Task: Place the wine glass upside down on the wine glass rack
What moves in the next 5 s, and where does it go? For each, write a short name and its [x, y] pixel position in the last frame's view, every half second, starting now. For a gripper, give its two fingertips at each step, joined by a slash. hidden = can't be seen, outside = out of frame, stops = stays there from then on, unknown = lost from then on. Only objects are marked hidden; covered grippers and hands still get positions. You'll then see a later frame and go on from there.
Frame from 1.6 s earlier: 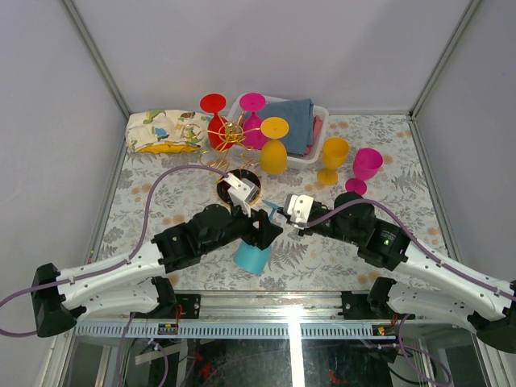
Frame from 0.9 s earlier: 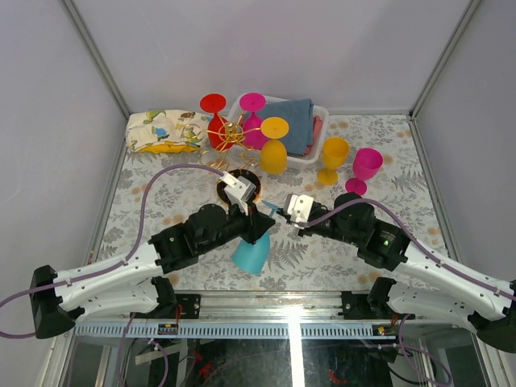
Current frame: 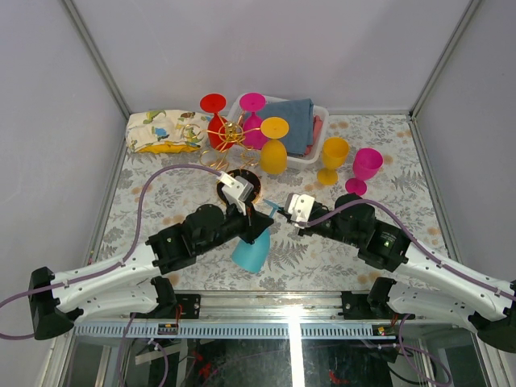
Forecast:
blue wine glass: [256, 240] [252, 240] [249, 239] [249, 235] [247, 231] [246, 231] [248, 218] [246, 199] [238, 183] [239, 176] [245, 171]
robot's left gripper: [272, 218]/[272, 219] [269, 221]/[269, 222] [265, 221]/[265, 221] [263, 216]/[264, 216] [258, 209]/[259, 210] [256, 211]/[257, 212] [260, 207]/[261, 207] [243, 180]/[244, 180] [235, 164]/[236, 164] [237, 156]/[237, 156] [243, 151]/[244, 151]
robot's right gripper: [278, 209]/[278, 209] [276, 214]/[278, 207] [278, 226]/[287, 203] [290, 234]/[302, 214] [290, 236]/[303, 216] [289, 237]/[302, 218] [289, 239]/[302, 220] [289, 244]/[301, 225] [287, 248]/[298, 228] stops

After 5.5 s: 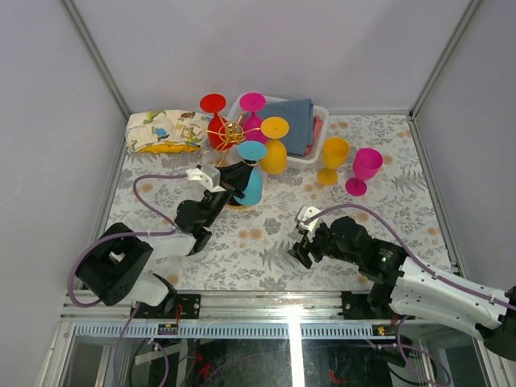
robot's left gripper: [249, 156]/[250, 156] [243, 159]/[253, 165] [234, 170]/[245, 176] [227, 190]/[240, 193] [218, 198]/[237, 201] [206, 201]/[233, 206] stops
robot's right gripper: [288, 251]/[298, 232] [293, 240]/[308, 222] [293, 233]/[316, 215] [297, 227]/[324, 215] [318, 190]/[349, 185] [354, 159]/[387, 163] [369, 126]/[399, 135] [359, 139]/[386, 147] [357, 157]/[383, 165] [355, 163]/[382, 172] [357, 166]/[380, 172]

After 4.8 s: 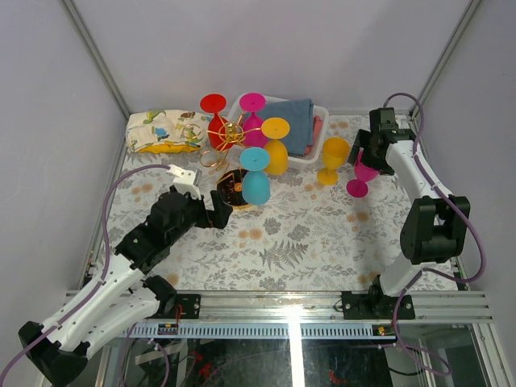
pink wine glass: [365, 171] [369, 163] [373, 150] [361, 134] [324, 123] [280, 126] [259, 135] [256, 142] [253, 150] [251, 169] [248, 207]
robot's left gripper: [204, 203]/[231, 207] [199, 201]/[226, 204] [189, 187]/[216, 191] [191, 159]/[220, 164] [201, 146]/[229, 151] [198, 139]/[225, 143] [202, 135]/[220, 137] [212, 137]/[216, 137] [216, 138]/[216, 138] [212, 147]/[212, 147] [217, 179]/[218, 179]
robot's right gripper: [355, 165]/[381, 173] [364, 168]/[388, 174] [379, 153]/[406, 159] [360, 138]/[380, 140] [338, 123]/[353, 124] [281, 132]/[298, 130] [264, 143]/[283, 138] [260, 150]/[278, 145] [257, 156]/[279, 148] [279, 164]/[303, 149] [294, 190]/[319, 163]

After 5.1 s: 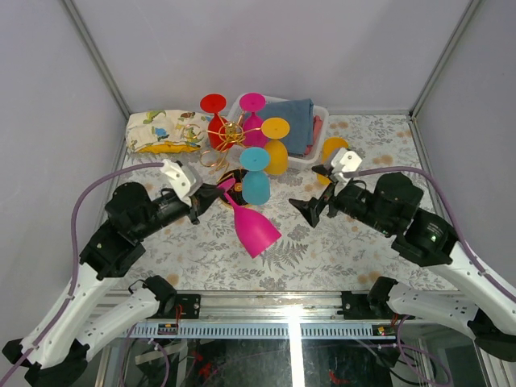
pink wine glass: [251, 221] [253, 254] [250, 264] [239, 257] [241, 230] [235, 222] [232, 218] [233, 219] [222, 213] [210, 198] [197, 189]
robot's left gripper: [225, 188]/[225, 188] [244, 215]/[244, 215] [247, 223]/[247, 223] [245, 211]/[246, 222] [229, 188]/[238, 203] [234, 196]/[243, 206] [247, 202]/[248, 204] [248, 201]/[249, 202] [234, 195]/[235, 196] [211, 181]/[213, 182] [194, 173]/[196, 174]
robot's right gripper: [289, 199]/[311, 168] [264, 227]/[268, 198] [251, 226]/[251, 212] [251, 217]/[251, 217] [263, 195]/[263, 195] [260, 190]/[260, 190] [255, 191]/[255, 191] [256, 192]/[256, 191] [259, 197]/[269, 177] [275, 208]/[288, 188] [279, 220]/[292, 198]

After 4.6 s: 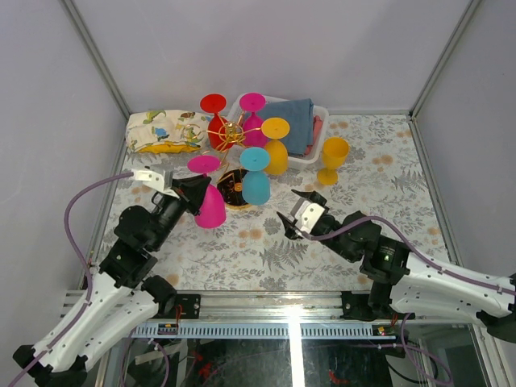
blue wine glass: [256, 176] [256, 176] [256, 176] [258, 175] [265, 174] [270, 171] [274, 170] [276, 170] stops
pink wine glass: [207, 193] [193, 188] [190, 173] [207, 173] [214, 171] [219, 170] [222, 172] [225, 174] [228, 177] [237, 183] [241, 185]
red wine glass: [218, 123] [218, 123] [218, 123] [217, 123] [216, 125] [215, 127] [214, 128] [214, 129] [212, 133] stops
pink wine glass: [254, 122] [254, 122] [254, 122] [254, 122] [253, 121] [252, 120] [251, 120] [250, 120] [246, 121] stops
yellow wine glass: [275, 147] [275, 147] [275, 147] [276, 146] [278, 143] [279, 140] [280, 139] [280, 138] [278, 136] stops
robot's left gripper: [207, 175]/[209, 176] [190, 172]/[192, 173] [184, 156]/[186, 156] [207, 158]/[209, 158] [215, 156]/[216, 157] [222, 155]/[223, 156] [224, 156]/[225, 157] [230, 158]/[231, 159] [233, 164]/[234, 165] [239, 171]/[241, 175] [227, 169]/[238, 184]
robot's right gripper: [277, 211]/[291, 190] [280, 222]/[292, 200] [279, 226]/[291, 204] [279, 227]/[291, 206] [280, 229]/[292, 207] [279, 229]/[291, 208] [280, 231]/[291, 210] [280, 231]/[291, 210] [279, 232]/[291, 210] [279, 232]/[291, 210] [286, 225]/[302, 204]

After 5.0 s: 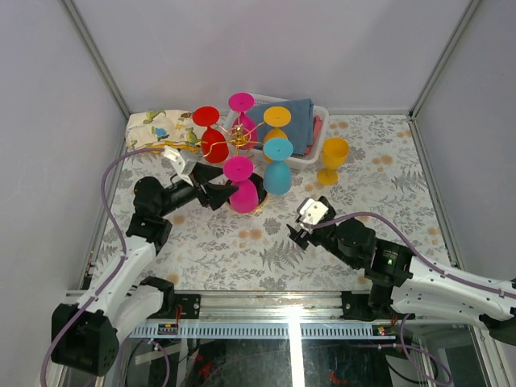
yellow wine glass: [333, 160] [333, 160] [333, 160] [333, 160] [333, 160] [332, 159] [332, 158] [333, 156] [337, 156] [353, 153] [359, 146]
robot's left gripper: [225, 169]/[237, 183] [204, 176]/[222, 187] [187, 193]/[212, 196] [185, 197]/[210, 200] [184, 198]/[209, 201] [185, 200]/[211, 203] [184, 200]/[210, 202] [184, 200]/[210, 202] [183, 200]/[209, 202] [168, 194]/[196, 196] [172, 162]/[198, 167]
robot's right gripper: [287, 224]/[303, 203] [303, 208]/[331, 191] [328, 179]/[362, 172] [322, 172]/[352, 169] [323, 162]/[351, 165] [318, 156]/[344, 159] [321, 155]/[347, 158] [321, 150]/[347, 153] [325, 149]/[348, 150] [345, 151]/[371, 152] [352, 144]/[379, 142]

